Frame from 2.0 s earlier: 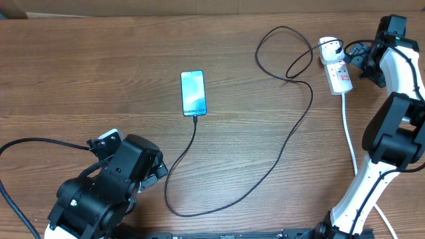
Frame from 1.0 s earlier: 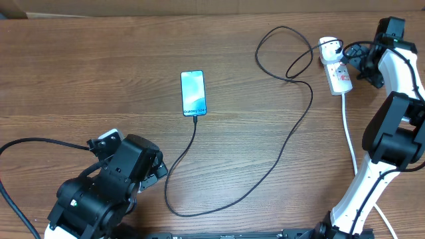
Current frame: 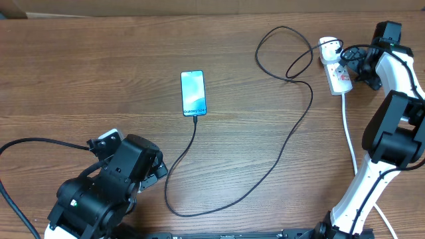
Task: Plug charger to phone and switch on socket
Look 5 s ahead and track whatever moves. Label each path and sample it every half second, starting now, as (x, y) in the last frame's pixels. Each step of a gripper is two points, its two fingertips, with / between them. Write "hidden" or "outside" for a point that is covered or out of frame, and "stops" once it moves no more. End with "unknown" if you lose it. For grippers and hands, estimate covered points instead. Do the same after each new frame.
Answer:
robot's right gripper: (346, 63)/(370, 79) (346, 62)/(370, 79) (346, 62)/(370, 79) (346, 62)/(370, 79) (346, 62)/(370, 78) (346, 63)/(370, 79) (344, 63)/(368, 80) (341, 64)/(365, 80) (334, 67)/(358, 83) (352, 48)/(379, 65) (359, 52)/(390, 72)

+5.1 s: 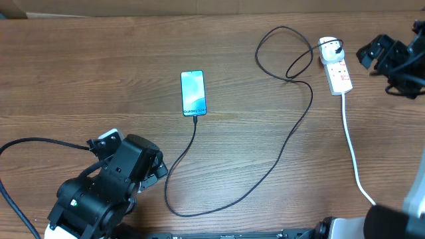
robot's right gripper: (358, 56)/(390, 76) (324, 83)/(365, 89) (315, 133)/(354, 136) (313, 140)/(352, 142) (313, 140)/(351, 142) (313, 140)/(352, 142) (303, 144)/(341, 138) (303, 144)/(341, 136) (299, 138)/(335, 129) (298, 135)/(333, 126) (298, 136)/(333, 130)

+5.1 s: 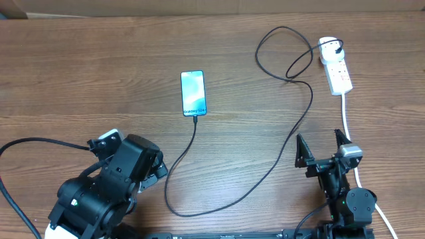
robot's left gripper: (118, 179)/(154, 158) (118, 179)/(154, 158) (118, 179)/(154, 158) (118, 179)/(154, 158) (118, 179)/(154, 158) (118, 179)/(154, 158) (118, 179)/(154, 158) (118, 179)/(154, 158) (118, 179)/(154, 158) (141, 139)/(177, 137) (132, 141)/(168, 145)

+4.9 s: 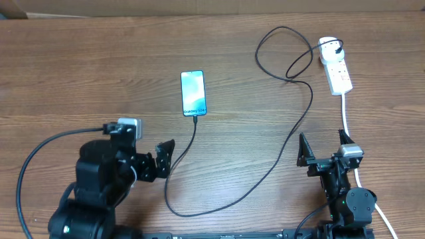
robot's left gripper: (134, 139)/(170, 142) (135, 147)/(169, 159) (130, 144)/(165, 156) (127, 143)/(162, 154) (117, 138)/(155, 146) (105, 129)/(144, 134) (96, 136)/(130, 131) (101, 144)/(136, 138) stops

